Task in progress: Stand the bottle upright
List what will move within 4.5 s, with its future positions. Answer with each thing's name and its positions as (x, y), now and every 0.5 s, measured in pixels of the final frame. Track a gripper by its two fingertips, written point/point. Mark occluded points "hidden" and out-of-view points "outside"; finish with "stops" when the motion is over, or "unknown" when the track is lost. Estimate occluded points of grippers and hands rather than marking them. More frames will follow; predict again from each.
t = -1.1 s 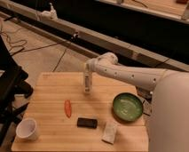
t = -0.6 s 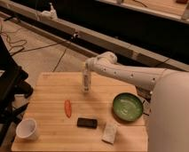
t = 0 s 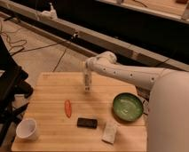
clear plastic bottle: (87, 77) (87, 77) (87, 78) (89, 76) (93, 73) (94, 74) (93, 73) stops
robot's right gripper: (86, 65)/(87, 64) (86, 64)/(87, 64) (86, 64)/(87, 64) (86, 64)/(87, 64) (94, 58)/(95, 58) (95, 60)/(96, 60) (94, 60)/(96, 60) (89, 60)/(99, 57) (88, 60)/(100, 57) (87, 60)/(99, 56)

